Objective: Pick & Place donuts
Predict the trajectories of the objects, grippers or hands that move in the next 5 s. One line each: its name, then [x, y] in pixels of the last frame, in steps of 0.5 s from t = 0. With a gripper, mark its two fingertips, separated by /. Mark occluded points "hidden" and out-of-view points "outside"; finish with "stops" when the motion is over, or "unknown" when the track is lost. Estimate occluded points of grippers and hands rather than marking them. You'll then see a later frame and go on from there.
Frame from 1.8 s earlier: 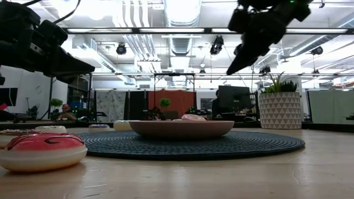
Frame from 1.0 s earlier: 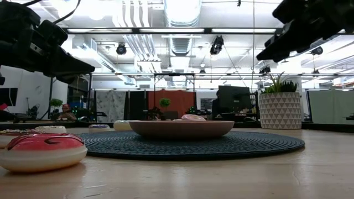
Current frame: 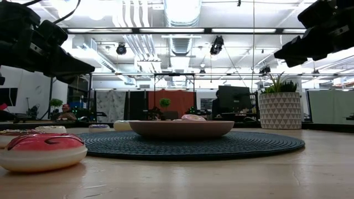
robot's right gripper: [276, 55]/[275, 55] [279, 51]/[279, 51] [282, 49]/[282, 49] [283, 50]/[283, 50] [282, 50]/[282, 50] [280, 54]/[280, 54] [280, 56]/[280, 56] [279, 57]/[279, 57] [279, 57]/[279, 57] [280, 52]/[280, 52] [281, 48]/[281, 48]

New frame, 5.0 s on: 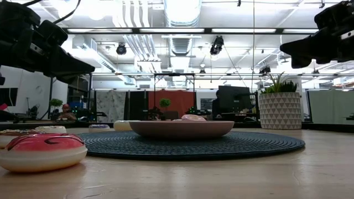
robot's left gripper: [91, 73]/[91, 73] [91, 73]/[91, 73] [92, 70]/[92, 70] [96, 30]/[96, 30] outside outside outside outside outside outside outside

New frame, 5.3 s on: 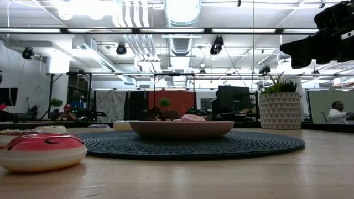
robot's left gripper: outside [134, 19]/[136, 15] [132, 45]/[132, 43] [135, 57]/[133, 57] [137, 69]/[135, 69] [136, 86]/[136, 85] [131, 103]/[131, 103] [130, 111]/[130, 111] [127, 118]/[126, 118] [131, 118]/[130, 119] [131, 122]/[130, 123]

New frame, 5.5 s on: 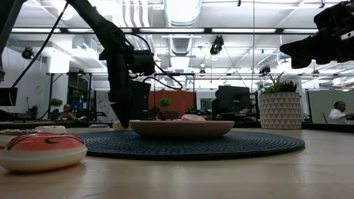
pale yellow donut: [126, 125] [126, 125] [127, 125] [134, 119] [147, 108] [155, 109] [164, 110] [169, 114] [169, 119] stops
robot's left gripper: [129, 126]/[128, 127] [128, 126]/[128, 127] [129, 126]/[128, 127] [137, 117]/[137, 117] [148, 107]/[148, 107] [152, 104]/[152, 105] [160, 107]/[161, 108] [171, 114]/[172, 114] [169, 119]/[170, 120] [169, 119]/[170, 120] [166, 118]/[167, 119]

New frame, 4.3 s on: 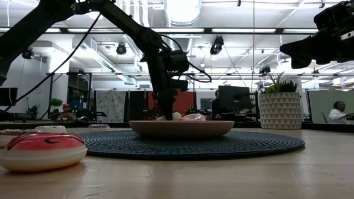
robot's left gripper: [169, 119]/[170, 120] [168, 119]/[169, 120] [170, 108]/[171, 109] [173, 89]/[175, 89] [164, 76]/[166, 75] [140, 73]/[140, 71] [105, 74]/[102, 72] [88, 90]/[81, 89] [88, 95]/[81, 95] [94, 107]/[87, 107] [106, 110]/[100, 110]

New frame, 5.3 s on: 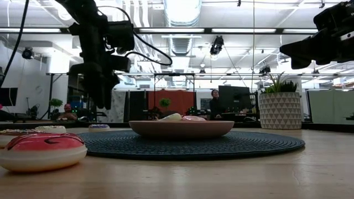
robot's left gripper: [111, 106]/[106, 107] [118, 101]/[113, 102] [120, 99]/[116, 100] [119, 104]/[115, 104] [108, 114]/[102, 115] [113, 115]/[107, 117] [112, 114]/[105, 117] [107, 120]/[99, 123] [106, 124]/[98, 128] stops

